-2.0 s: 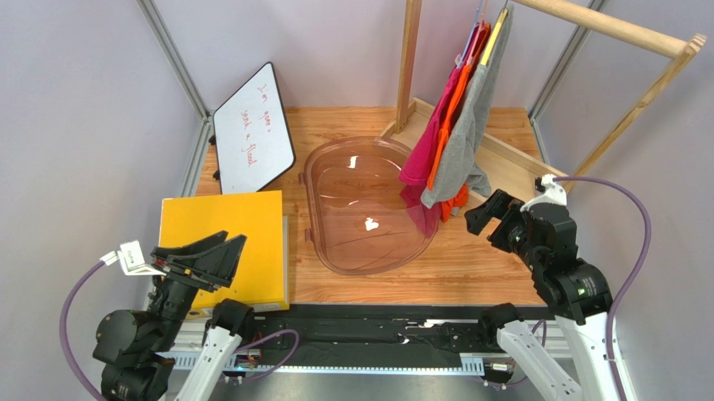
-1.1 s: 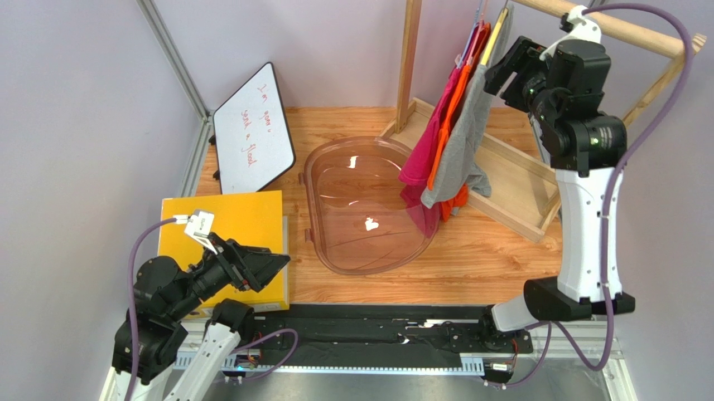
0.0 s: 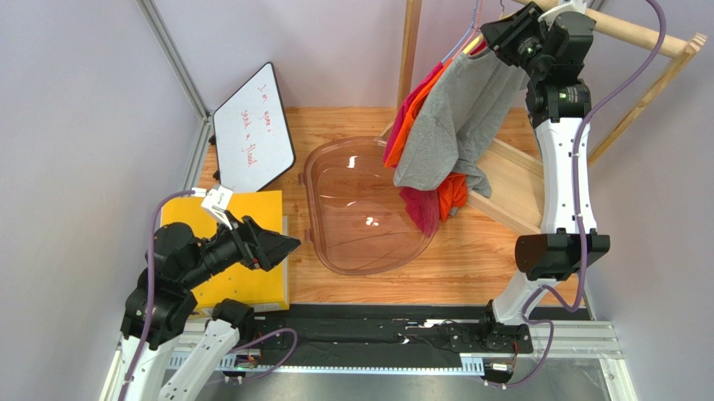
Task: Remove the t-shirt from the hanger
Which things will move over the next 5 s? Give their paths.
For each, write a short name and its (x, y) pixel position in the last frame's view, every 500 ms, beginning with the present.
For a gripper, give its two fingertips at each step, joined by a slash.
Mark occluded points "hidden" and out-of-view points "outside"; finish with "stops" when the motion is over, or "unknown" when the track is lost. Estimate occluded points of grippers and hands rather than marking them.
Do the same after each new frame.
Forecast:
grey t-shirt: (459, 120) (459, 120) (459, 121) (459, 121) (461, 120) (478, 119) (484, 130) (484, 140) (501, 179) (483, 215) (476, 228)
yellow hanger: (482, 41) (479, 36) (479, 36) (480, 36) (484, 34) (496, 35) (507, 42) (508, 60) (530, 111) (510, 163) (505, 179)
orange t-shirt: (435, 127) (436, 128) (438, 128) (437, 128) (439, 128) (449, 126) (452, 113) (454, 113) (458, 115) stops
robot's left gripper: (280, 232)/(299, 237) (282, 233)/(300, 239) (282, 235)/(299, 243) (282, 236)/(299, 243) (282, 238)/(299, 246) (282, 238)/(299, 246) (285, 239)/(300, 248) (305, 232)/(314, 241) (389, 217)/(402, 239) (456, 212)/(476, 242) (474, 223)/(491, 247)
robot's right gripper: (485, 25)/(491, 31) (483, 14)/(488, 22) (480, 17)/(487, 27) (479, 21)/(486, 30) (463, 42)/(465, 44) (478, 49)/(478, 49) (485, 53)/(485, 53) (486, 83)/(486, 83) (502, 140)/(502, 140) (483, 185)/(483, 185) (479, 196)/(479, 196)

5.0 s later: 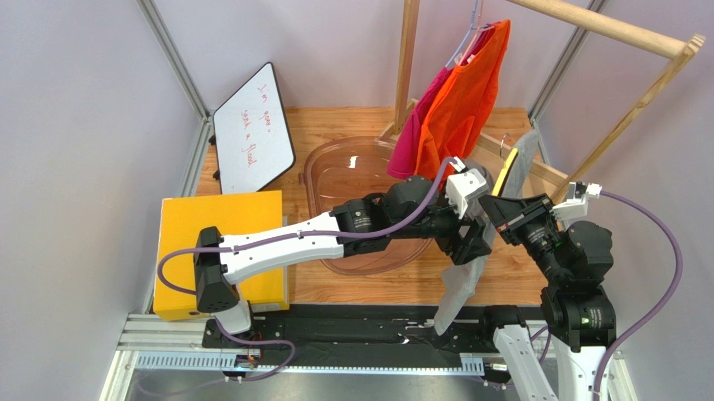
grey t-shirt: (476, 228) (473, 217) (468, 217) (469, 223) (480, 219) (481, 217) (487, 215) (495, 222) (479, 225) (472, 230) (469, 233)
yellow hanger: (504, 178) (516, 186) (496, 196) (503, 203) (508, 201) (514, 203) (530, 208) (542, 214) (537, 216) (532, 222) (524, 228)
robot's left gripper: (472, 223)/(491, 249) (478, 236)/(478, 236) (459, 243)/(460, 243) (464, 250)/(464, 250) (462, 249)/(467, 256) (437, 247)/(452, 267) (433, 276)/(445, 296) (436, 281)/(438, 283) (396, 260)/(396, 260) (371, 265)/(371, 265) (358, 270)/(358, 270)
robot's right gripper: (479, 195)/(479, 195) (487, 202)/(490, 207) (489, 192)/(496, 201) (489, 189)/(495, 196) (490, 190)/(490, 190) (499, 192)/(499, 192) (514, 192)/(514, 192) (531, 198)/(531, 198) (529, 196)/(529, 196) (544, 202)/(544, 202) (553, 208)/(553, 208)

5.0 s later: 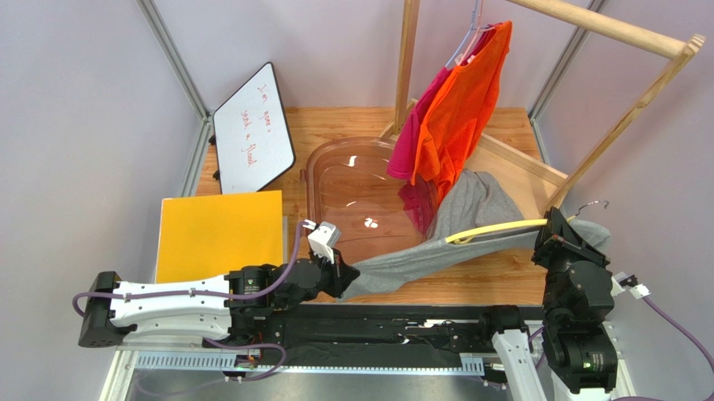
grey t-shirt: (469, 233) (469, 234) (472, 234) (474, 236) (475, 237) (469, 239) (457, 238) (457, 227) (453, 233) (444, 231) (441, 228)
yellow hanger: (524, 228) (525, 232) (530, 231) (526, 225) (523, 224) (507, 227) (480, 225) (467, 217) (458, 220) (457, 214) (457, 213)
robot's left gripper: (358, 270)/(358, 270) (349, 268)/(349, 268) (354, 273)/(354, 273) (412, 244)/(429, 270) (433, 253)/(435, 257) (417, 267)/(417, 267) (444, 232)/(444, 232) (454, 209)/(454, 209) (444, 219)/(444, 219) (416, 200)/(432, 214) (430, 190)/(446, 207)
robot's right gripper: (553, 208)/(553, 208) (557, 214)/(557, 214) (560, 212)/(560, 212) (550, 199)/(550, 199) (554, 197)/(554, 197) (540, 199)/(540, 199) (497, 188)/(497, 188) (485, 169)/(485, 169) (472, 166)/(472, 166) (445, 178)/(445, 178) (440, 190)/(440, 190)

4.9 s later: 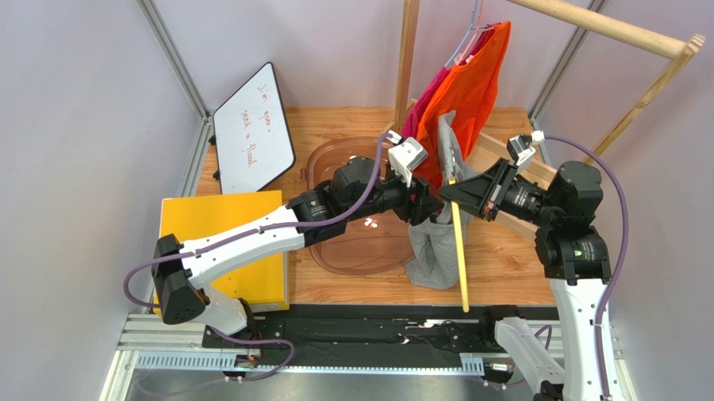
grey t-shirt: (441, 228) (442, 226) (442, 225) (446, 203) (447, 189) (426, 166) (358, 151) (347, 176) (373, 199) (360, 218) (362, 222)
yellow hanger: (456, 213) (459, 213) (459, 215) (466, 254) (481, 276) (498, 270) (500, 268) (500, 266) (497, 262) (494, 260) (489, 258)
robot's left gripper: (428, 188)/(444, 205) (449, 189)/(463, 207) (449, 194)/(455, 199) (441, 147)/(441, 147) (449, 126)/(449, 126) (426, 112)/(426, 112) (338, 28)/(338, 28) (385, 113)/(385, 113) (370, 142)/(370, 142) (358, 169)/(358, 169) (335, 178)/(365, 187)
robot's right gripper: (439, 190)/(439, 190) (442, 195)/(442, 195) (443, 198)/(443, 198) (444, 232)/(444, 232) (463, 293)/(463, 293) (479, 259)/(479, 259) (475, 258)/(475, 258) (477, 257)/(477, 257) (471, 249)/(471, 249) (470, 248)/(470, 248) (465, 245)/(465, 245)

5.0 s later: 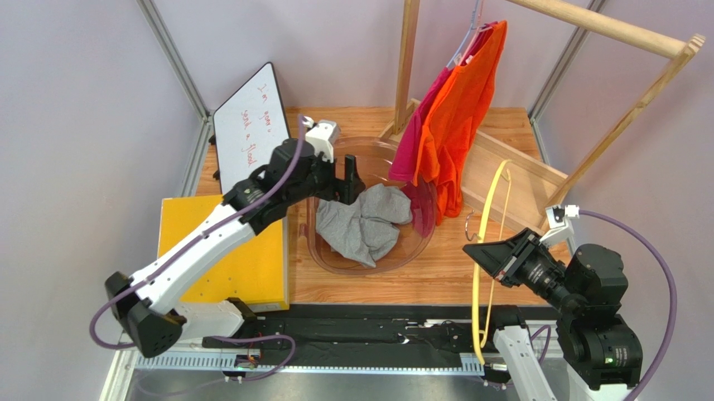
yellow hanger: (489, 257) (474, 245) (477, 236) (504, 226) (513, 210) (510, 201) (512, 201) (511, 189) (503, 145) (508, 93) (536, 73)
robot's left gripper: (334, 176)/(364, 185) (390, 236)/(405, 267) (441, 273)/(458, 311) (447, 280)/(448, 281) (445, 277)/(447, 279) (453, 272)/(454, 273) (457, 275)/(459, 276) (459, 273)/(462, 276) (385, 253)/(402, 267) (353, 268)/(368, 281) (354, 273)/(369, 286)
robot's right gripper: (465, 244)/(465, 244) (456, 224)/(456, 224) (462, 217)/(462, 217) (477, 213)/(478, 214) (455, 235)/(465, 242) (456, 248)/(461, 250) (451, 250)/(454, 251) (452, 248)/(452, 248) (447, 204)/(447, 204) (465, 108)/(465, 108) (505, 75)/(505, 75)

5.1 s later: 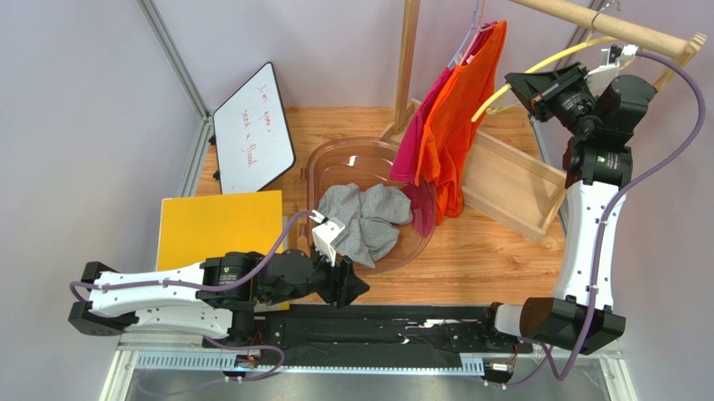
yellow hanger: (546, 71) (573, 88) (582, 97) (586, 100) (596, 98) (605, 102) (597, 100) (590, 95) stops
orange t-shirt: (455, 119) (455, 119) (455, 119) (455, 119) (455, 119) (455, 119) (455, 119) (455, 119) (457, 119) (463, 135) (471, 158)
magenta t-shirt: (426, 143) (426, 143) (426, 143) (426, 143) (426, 143) (426, 143) (426, 143) (426, 143) (427, 142) (434, 136) (442, 129)
pink wire hanger: (477, 42) (477, 42) (477, 42) (477, 42) (477, 42) (477, 42) (477, 42) (478, 41) (480, 38) (490, 57) (503, 85)
robot's left gripper: (355, 272)/(370, 286) (366, 274)/(382, 288) (375, 270)/(391, 286) (385, 273)/(401, 289) (379, 273)/(394, 289) (373, 267)/(389, 284) (377, 248)/(397, 266) (377, 247)/(397, 264) (380, 249)/(398, 267) (381, 251)/(400, 267) (398, 241)/(418, 260)
robot's right gripper: (510, 76)/(510, 76) (536, 93)/(536, 93) (544, 107)/(542, 128) (535, 136)/(555, 156) (465, 83)/(482, 95) (473, 49)/(481, 57) (471, 42)/(477, 49) (467, 43)/(470, 46) (465, 53)/(465, 53) (477, 45)/(477, 45) (491, 101)/(491, 101)

